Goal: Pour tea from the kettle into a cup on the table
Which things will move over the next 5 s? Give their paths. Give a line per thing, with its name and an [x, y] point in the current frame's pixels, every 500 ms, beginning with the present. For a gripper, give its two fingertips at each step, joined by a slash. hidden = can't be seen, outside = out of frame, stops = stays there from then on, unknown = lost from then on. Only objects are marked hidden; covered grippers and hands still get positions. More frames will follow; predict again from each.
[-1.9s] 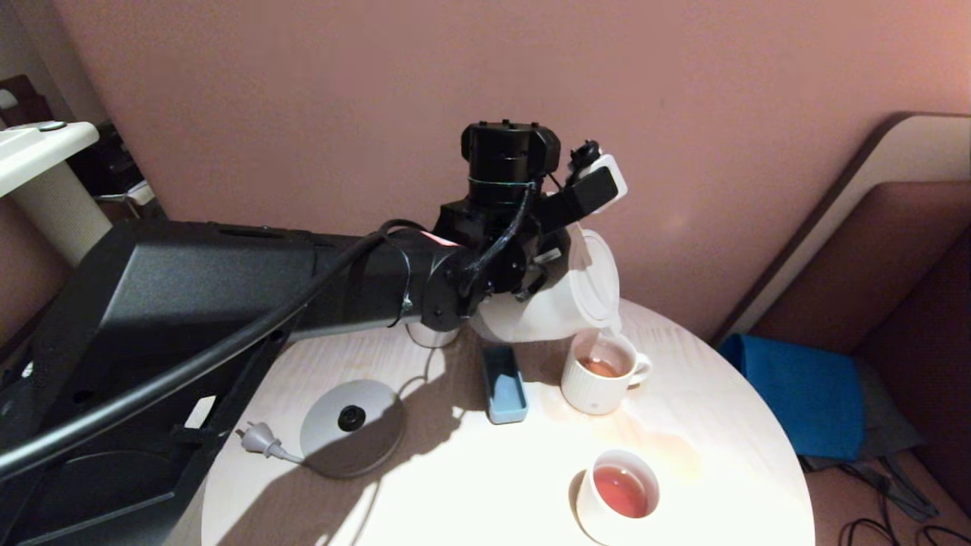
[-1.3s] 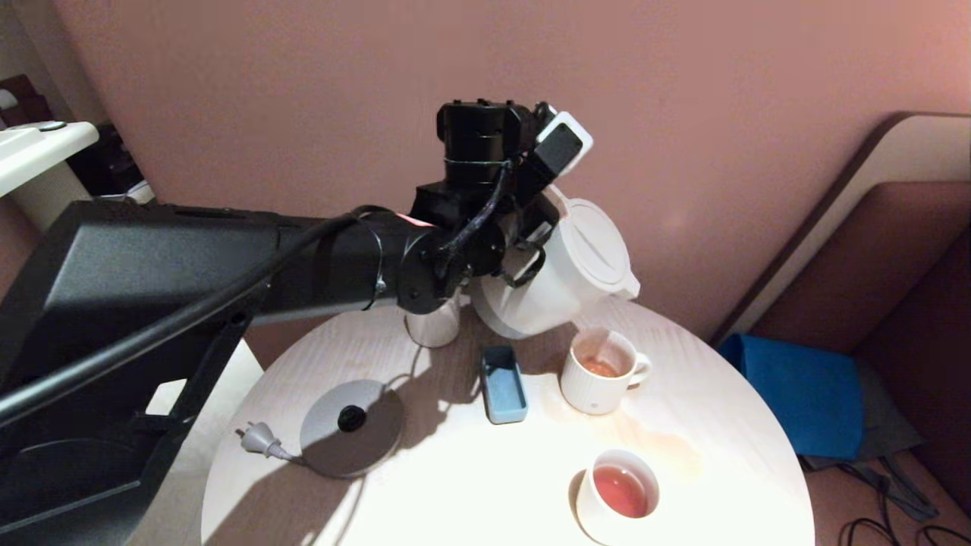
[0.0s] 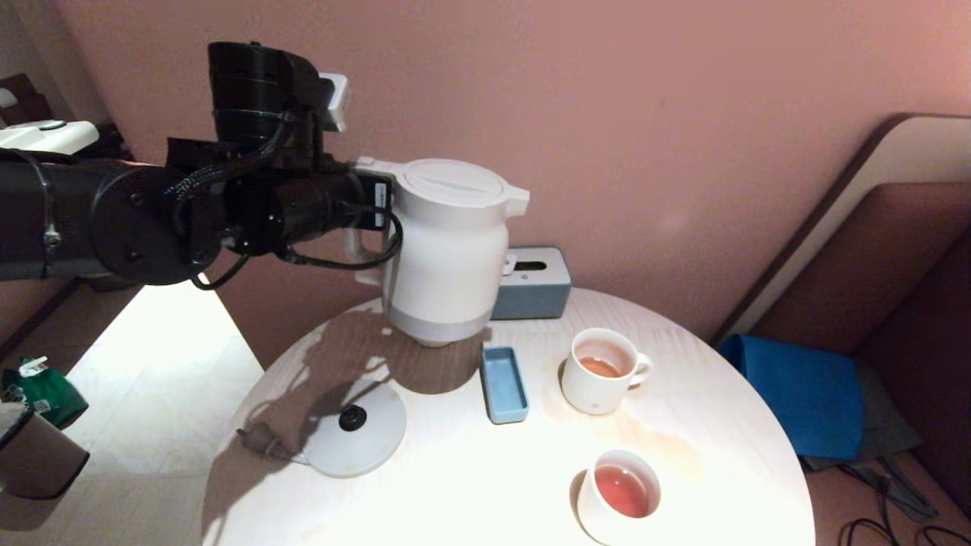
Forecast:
white electric kettle: [442, 250] [402, 279] [362, 308] [332, 322] [325, 344] [330, 365] [335, 376] [335, 383] stops
robot's left gripper: [368, 170]/[383, 172] [301, 177]/[317, 177] [268, 232]/[285, 231] [226, 256]/[243, 253] [228, 301]/[245, 298] [238, 315]/[253, 311] [245, 329]/[260, 326] [245, 338]/[261, 335] [249, 347]/[264, 345] [249, 348]/[264, 345] [226, 348]/[283, 339]

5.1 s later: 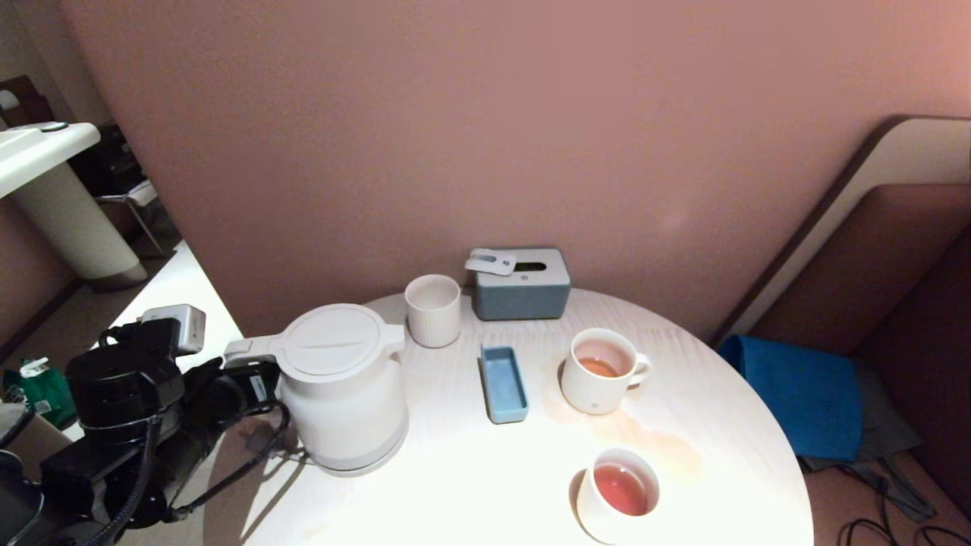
robot's left gripper: [224, 347]/[284, 337] [216, 343]/[291, 335] [209, 346]/[289, 338] [184, 363]/[271, 355] [159, 386]/[254, 379] [141, 397]/[242, 396] [143, 403]/[242, 397] [138, 403]/[238, 396] [138, 409]/[237, 402] [133, 409]/[234, 403] [139, 415]/[216, 411]

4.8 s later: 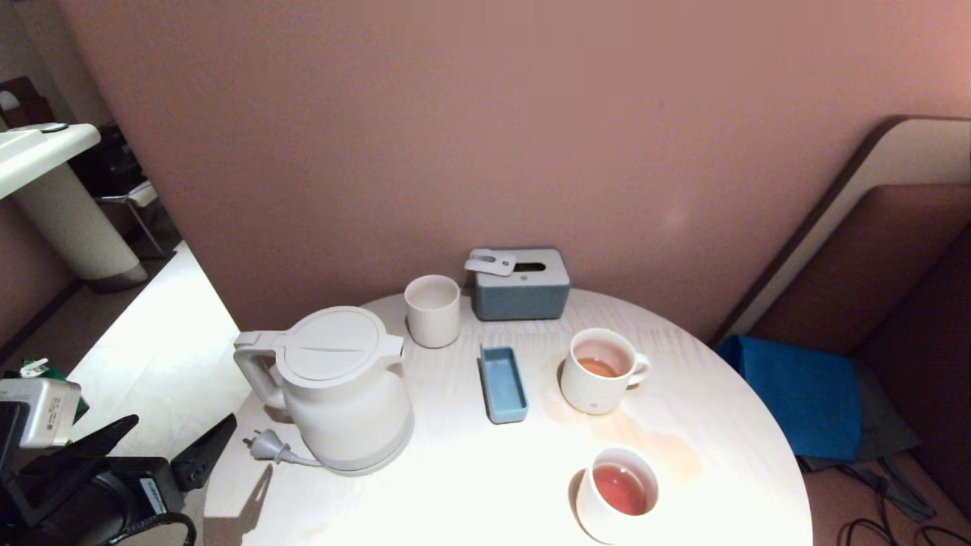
robot's left gripper: [130, 410]/[232, 405] [144, 411]/[190, 412] [108, 451]/[113, 452] outside outside outside stops

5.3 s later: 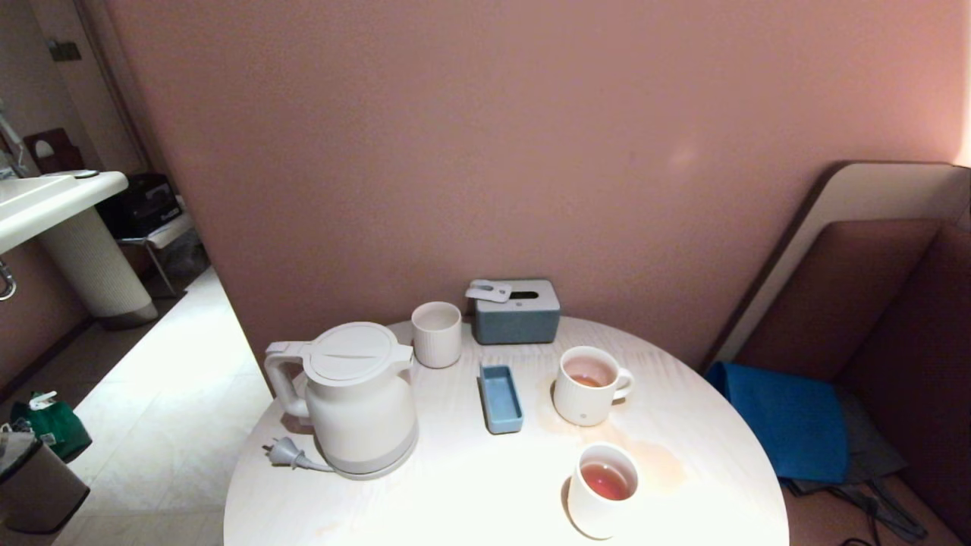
robot's right gripper: outside outside outside outside outside outside outside outside [853, 374]/[855, 374] [730, 398]/[731, 397] [696, 416]/[697, 415]

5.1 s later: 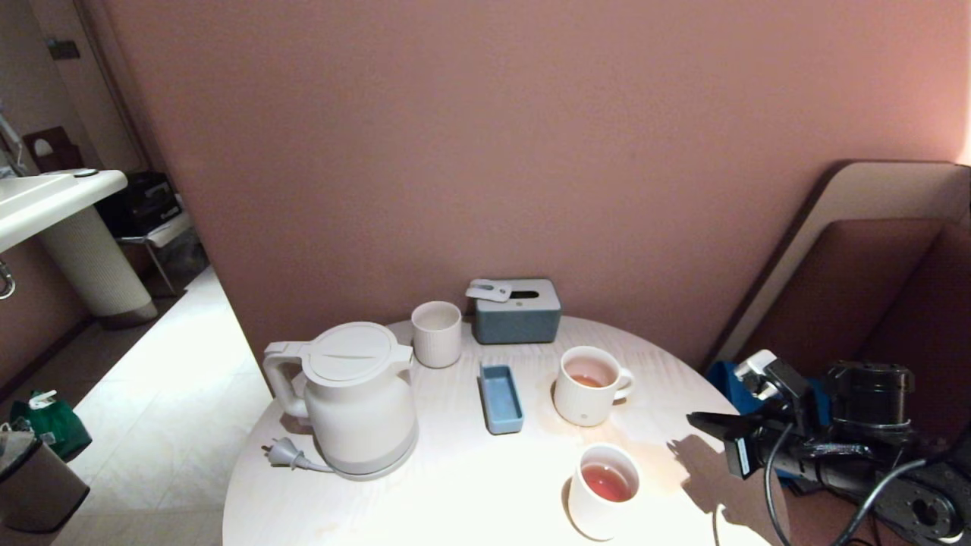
robot's right gripper: [693, 416]/[694, 415] [665, 410]/[667, 409] [656, 400]/[657, 400] [644, 398]/[663, 392] [630, 389]/[671, 378] [624, 390]/[674, 379] [621, 376]/[675, 367] [617, 369]/[670, 361] [613, 368]/[666, 359] stops

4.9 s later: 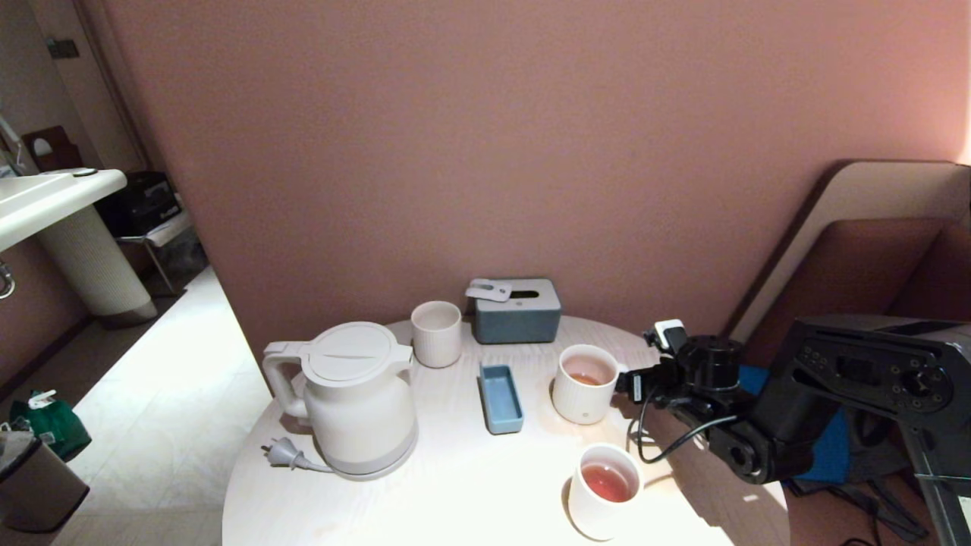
robot's right gripper: [608, 365]/[661, 356] [607, 365]/[659, 354] [608, 364]/[655, 354] [602, 365]/[652, 353] [603, 365]/[655, 353] [605, 365]/[658, 354] [615, 361]/[648, 354] [627, 355]/[632, 354] [626, 358]/[631, 357] [629, 358]/[633, 357] [634, 353]/[638, 352]

